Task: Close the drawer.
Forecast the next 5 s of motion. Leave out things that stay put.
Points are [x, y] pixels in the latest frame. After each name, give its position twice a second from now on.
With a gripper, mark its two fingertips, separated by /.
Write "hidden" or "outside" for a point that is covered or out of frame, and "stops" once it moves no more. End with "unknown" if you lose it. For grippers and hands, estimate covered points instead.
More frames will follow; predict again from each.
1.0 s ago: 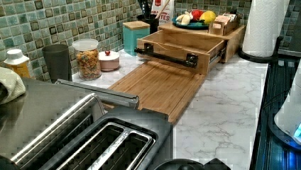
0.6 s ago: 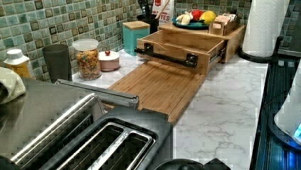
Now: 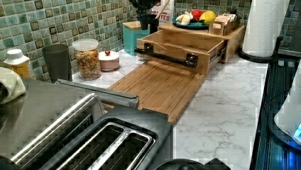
wooden drawer with black handle: [181, 50] [181, 50] [181, 50] [181, 50] [181, 50] [183, 49] [186, 47] [190, 45] [193, 43] [196, 41] [196, 41]
black robot gripper: [144, 29]/[146, 29] [148, 43]/[151, 43] [149, 54]/[151, 54] [157, 71]/[159, 70] [160, 70]/[162, 70] [163, 66]/[165, 66] [166, 62]/[169, 62] [173, 57]/[175, 56] [179, 51]/[181, 51] [184, 46]/[186, 46] [184, 46]/[187, 46]

